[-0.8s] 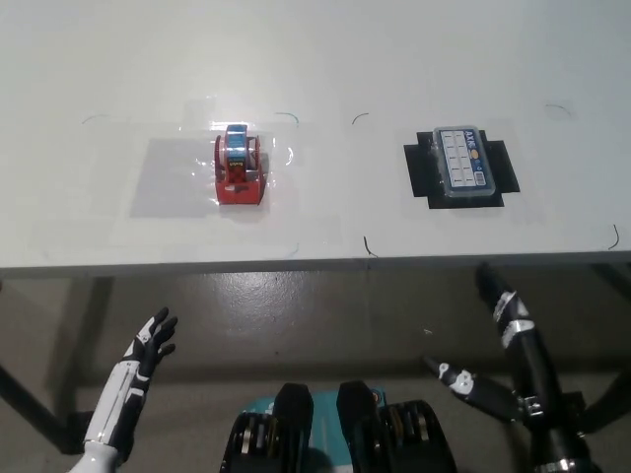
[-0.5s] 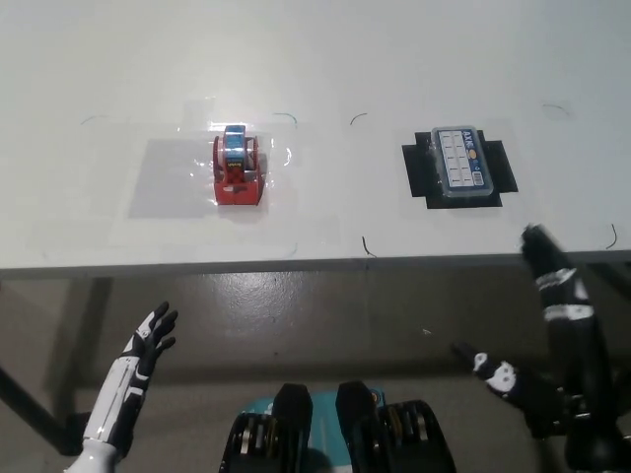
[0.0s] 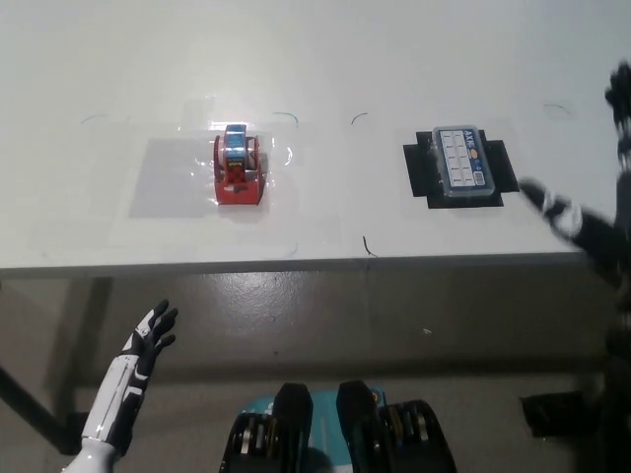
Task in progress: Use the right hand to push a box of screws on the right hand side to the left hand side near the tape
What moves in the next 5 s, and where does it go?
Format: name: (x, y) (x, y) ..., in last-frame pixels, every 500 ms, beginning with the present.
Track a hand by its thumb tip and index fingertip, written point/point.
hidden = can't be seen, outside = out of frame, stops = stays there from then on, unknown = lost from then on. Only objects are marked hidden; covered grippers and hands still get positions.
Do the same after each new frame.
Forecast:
clear plastic screw box: (463, 161) (463, 161) (463, 161) (463, 161) (438, 165) (400, 172) (345, 180) (314, 185) (301, 188) (291, 191) (289, 192)
left hand: (174, 338)/(166, 302) (176, 340)/(169, 304) (179, 341)/(172, 305) (179, 341)/(173, 305) (180, 341)/(174, 305) (180, 339)/(173, 303) (180, 337)/(173, 302) (180, 335)/(174, 301) (181, 333)/(174, 297) (182, 328)/(175, 293) (182, 327)/(175, 292)
right hand: (522, 184)/(624, 63) (482, 108)/(557, 33) (455, 110)/(512, 68) (446, 135)/(499, 104) (415, 146)/(469, 114) (372, 154)/(428, 122) (324, 149)/(382, 131) (297, 145)/(357, 137) (281, 144)/(345, 140) (271, 145)/(337, 143) (294, 138)/(362, 135)

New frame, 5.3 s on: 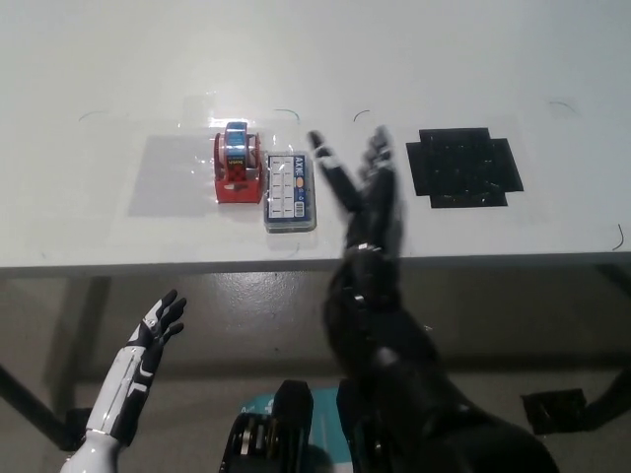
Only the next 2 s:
left hand: (182, 326)/(175, 291) (183, 325)/(175, 291) (181, 316)/(174, 282) (180, 292)/(172, 257) (181, 290)/(175, 254)
right hand: (313, 133)/(382, 128) (423, 141)/(502, 105) (454, 275)/(523, 190) (425, 376)/(472, 276) (398, 390)/(444, 299)

